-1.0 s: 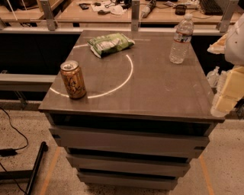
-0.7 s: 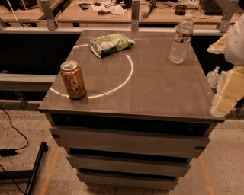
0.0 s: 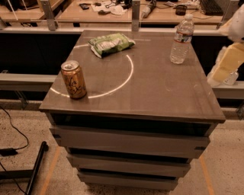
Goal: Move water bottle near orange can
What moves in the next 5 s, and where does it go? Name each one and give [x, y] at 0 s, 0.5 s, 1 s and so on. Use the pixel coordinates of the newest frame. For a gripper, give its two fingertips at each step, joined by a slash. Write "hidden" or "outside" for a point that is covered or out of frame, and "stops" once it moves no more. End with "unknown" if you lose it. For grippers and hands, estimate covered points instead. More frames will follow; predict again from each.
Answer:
clear plastic water bottle: [182, 40] [182, 40] [182, 40] [182, 40] [182, 40] [181, 40] [177, 40] [171, 40] [164, 40] [155, 43] [139, 48]
robot gripper: [210, 82]/[219, 31] [209, 61]/[227, 20] [198, 46]/[217, 18] [186, 42]/[202, 19] [174, 38]/[187, 20] [166, 35]/[176, 22] [166, 35]/[172, 28] [160, 35]/[165, 27] [154, 35]/[159, 27] [145, 39]/[151, 29] [130, 46]/[136, 32]

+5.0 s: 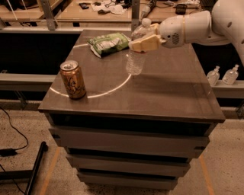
clear plastic water bottle: [139, 48] [121, 54] [102, 59] [101, 61] [99, 64] [98, 65] [96, 66] [99, 69] stops
robot gripper: [130, 46]/[136, 32] [110, 54]/[114, 37] [91, 62]/[92, 42] [89, 63]/[91, 43] [88, 64]/[90, 45] [87, 66]/[88, 46] [85, 67]/[87, 46] [95, 76]/[92, 37] [99, 72]/[95, 35] [108, 67]/[102, 28] [114, 65]/[109, 24]

